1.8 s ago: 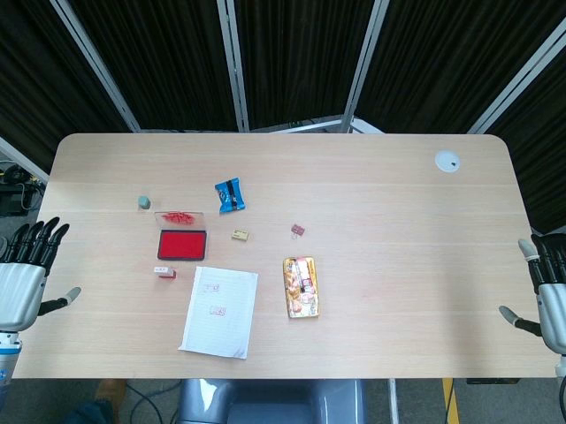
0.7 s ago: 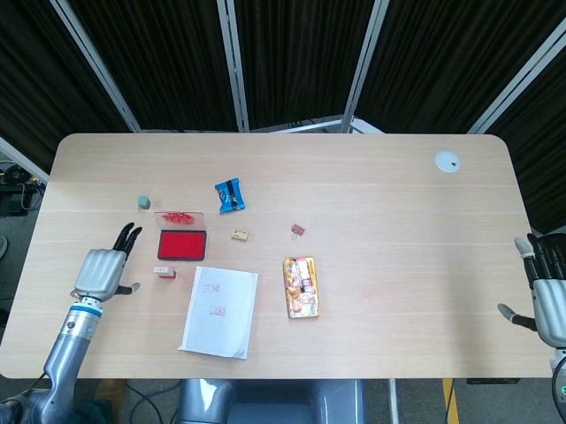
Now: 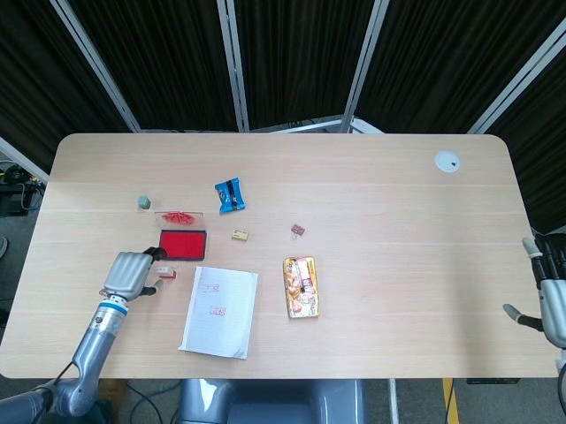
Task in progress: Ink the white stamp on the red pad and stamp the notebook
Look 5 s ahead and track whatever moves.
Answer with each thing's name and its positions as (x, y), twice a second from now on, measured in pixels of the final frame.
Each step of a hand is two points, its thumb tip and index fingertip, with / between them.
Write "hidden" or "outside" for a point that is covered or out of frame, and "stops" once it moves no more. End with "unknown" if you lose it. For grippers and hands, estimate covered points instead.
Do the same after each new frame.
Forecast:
white stamp: (164, 272) (164, 272) (164, 272) (164, 273) (168, 260) (170, 242) (172, 240) (172, 241) (172, 242) (174, 241) (197, 261)
left robot hand: (161, 281)/(165, 254) (162, 276)/(164, 261) (163, 275)/(164, 262) (164, 275)/(164, 265) (167, 262)/(167, 252) (171, 245)/(170, 234) (173, 242)/(172, 232) (174, 243)/(173, 233) (174, 244)/(172, 233) (175, 243)/(173, 232) (195, 264)/(196, 253)
right robot hand: (505, 306)/(524, 238) (505, 305)/(525, 238) (506, 305)/(526, 238) (507, 305)/(528, 238) (507, 305)/(527, 238) (513, 303)/(535, 236) (516, 303)/(539, 237) stops

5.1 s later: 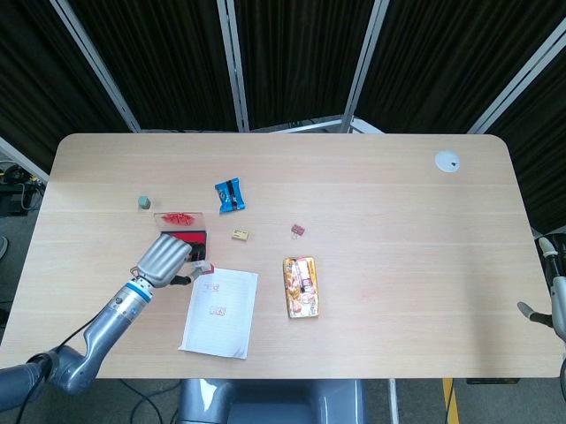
white stamp: (203, 267) (222, 294) (227, 298) (225, 298) (225, 300) (225, 300) (225, 291) (203, 276) (172, 283) stops
left robot hand: (200, 269)/(202, 259) (220, 298)/(225, 286) (226, 301)/(231, 291) (226, 302)/(231, 291) (226, 304)/(230, 294) (225, 305)/(229, 295) (223, 296)/(226, 286) (200, 281)/(203, 269) (171, 287)/(173, 276) stops

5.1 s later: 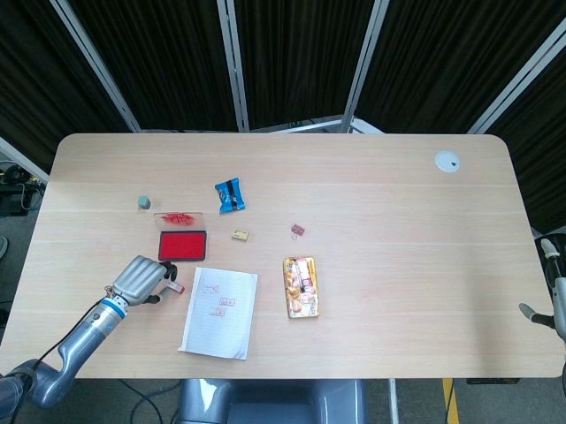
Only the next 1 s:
left robot hand: (168, 289)/(172, 279) (166, 295)/(175, 275) (142, 284)/(154, 236)

